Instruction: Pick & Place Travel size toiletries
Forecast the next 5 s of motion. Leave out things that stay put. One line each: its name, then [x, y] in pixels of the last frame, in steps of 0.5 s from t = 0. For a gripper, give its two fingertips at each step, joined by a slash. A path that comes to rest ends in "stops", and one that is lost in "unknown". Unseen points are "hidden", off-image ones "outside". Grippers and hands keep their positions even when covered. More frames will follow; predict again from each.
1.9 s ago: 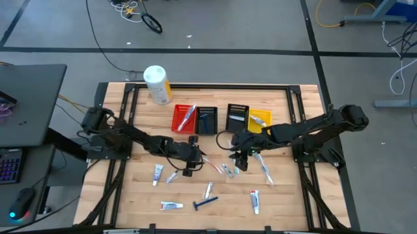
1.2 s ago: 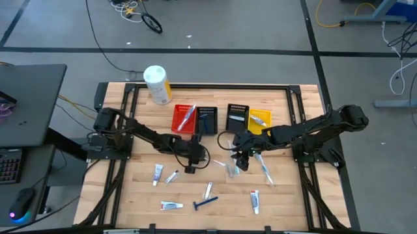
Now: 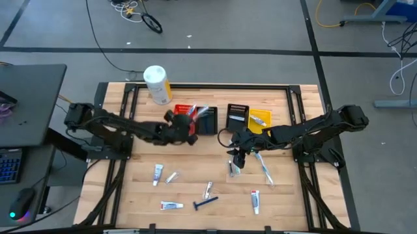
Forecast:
wrapped pink toothbrush: [196, 116] [190, 112] [188, 117] stops
robot's left gripper: [192, 121]/[192, 121] [189, 115]/[190, 116] [190, 120]/[194, 123] [195, 138]/[197, 142] [207, 171]/[207, 177] [211, 196]/[211, 202] [210, 201]/[210, 206] [212, 196]/[214, 203] [206, 194]/[208, 200] [205, 192]/[207, 199] [201, 196]/[203, 201]
robot's right gripper: [227, 152]/[229, 146] [227, 147]/[230, 141] [226, 147]/[229, 141] [225, 144]/[228, 139] [225, 142]/[228, 136] [225, 140]/[228, 134] [228, 143]/[230, 137] [225, 145]/[227, 139] stops

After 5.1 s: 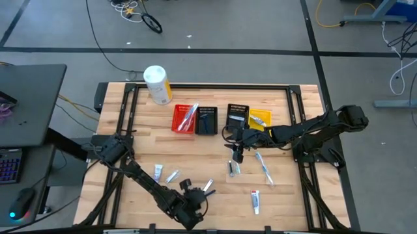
dark blue razor: [204, 197] hidden hidden hidden hidden hidden hidden [208, 125] stops
robot's left gripper: [201, 197]/[202, 200] [200, 191]/[201, 193] [191, 150]/[192, 151] [201, 118]/[202, 119] [207, 116]/[208, 117] [207, 122]/[209, 123] [207, 119]/[209, 121] [206, 125]/[208, 127] [205, 148]/[207, 150] [204, 160]/[207, 162] [202, 175]/[205, 178]
robot's right gripper: [225, 145]/[226, 139] [225, 149]/[226, 143] [228, 157]/[229, 151] [227, 158]/[228, 152] [227, 158]/[228, 152] [227, 158]/[228, 152] [227, 158]/[228, 151] [226, 152]/[227, 145] [227, 148]/[228, 139] [231, 158]/[230, 149] [229, 163]/[226, 154]

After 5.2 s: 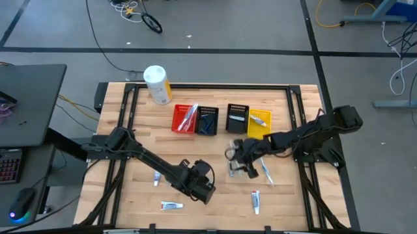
silver nail clipper: [231, 168] [231, 168] [229, 170] [228, 170] hidden [232, 124] [234, 118] [235, 119] stops
wrapped green toothbrush: [235, 158] [233, 158] [235, 158] [237, 157] [241, 155] stops
robot's left gripper: [201, 173]/[205, 177] [204, 171]/[208, 175] [206, 171]/[210, 175] [207, 171]/[211, 175] [208, 169]/[212, 173] [210, 169]/[214, 173] stops
robot's right gripper: [233, 170]/[230, 161] [236, 175]/[231, 168] [229, 178]/[224, 171] [227, 175]/[225, 173] [232, 153]/[231, 150] [232, 125]/[232, 122] [233, 116]/[234, 113] [233, 121]/[234, 116] [229, 123]/[231, 117] [225, 143]/[225, 137] [227, 154]/[226, 148]

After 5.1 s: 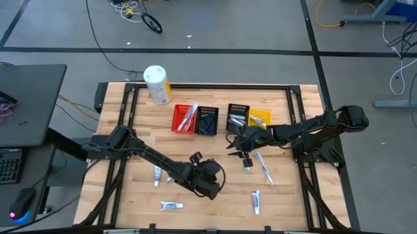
robot's left gripper: [213, 167]/[216, 171] [185, 156]/[187, 161] [179, 147]/[180, 152] [172, 145]/[175, 150] [185, 151]/[186, 156] stops
robot's right gripper: [228, 155]/[227, 149] [232, 159]/[231, 153] [230, 160]/[230, 154] [229, 158]/[229, 152] [238, 183]/[238, 176] [248, 202]/[246, 195] [253, 203]/[249, 196] [262, 205]/[256, 200] [256, 203]/[250, 198] [253, 206]/[248, 201] [253, 204]/[250, 196]

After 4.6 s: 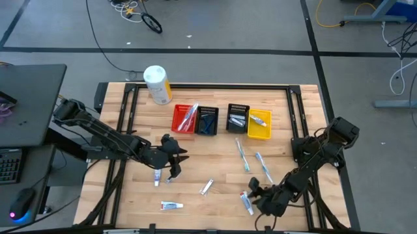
small toothpaste tube: [247, 203] [247, 203] [247, 203] [247, 203] hidden hidden [246, 202] [248, 178] [256, 136] hidden hidden
robot's left gripper: [187, 152]/[189, 157] [187, 152]/[189, 157] [191, 146]/[193, 151] [198, 134]/[200, 139] [199, 122]/[201, 128] [200, 123]/[202, 128] [201, 125]/[202, 131] [201, 125]/[202, 131] [201, 134]/[202, 139] [200, 140]/[201, 145] [199, 144]/[200, 149]
robot's right gripper: [252, 203]/[247, 197] [253, 204]/[250, 196] [246, 205]/[247, 198] [249, 212]/[253, 206] [248, 212]/[253, 207] [250, 210]/[255, 205] [253, 210]/[255, 208] [250, 188]/[251, 185] [261, 141]/[263, 139] [269, 128]/[271, 126] [262, 128]/[266, 124]

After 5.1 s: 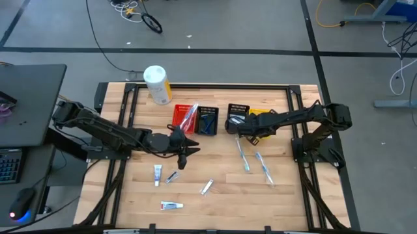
wrapped green toothbrush: [242, 155] [242, 155] [242, 155] [242, 155] [240, 157] [233, 159] [220, 162] [214, 163] [212, 164] [211, 164] hidden
robot's left gripper: [199, 144]/[200, 149] [199, 142]/[200, 147] [199, 142]/[200, 147] [199, 142]/[200, 147] [199, 142]/[200, 147] [199, 144]/[200, 149] [200, 154]/[200, 160] [217, 166]/[216, 171] [217, 161]/[216, 166] [218, 161]/[216, 165] [216, 161]/[216, 162]
robot's right gripper: [261, 128]/[265, 124] [253, 137]/[257, 132] [242, 158]/[246, 154] [243, 157]/[247, 153] [242, 158]/[244, 156] [232, 163]/[232, 162] [225, 166]/[225, 165] [224, 170]/[224, 169] [223, 170]/[223, 169] [222, 168]/[222, 167] [221, 163]/[221, 162]

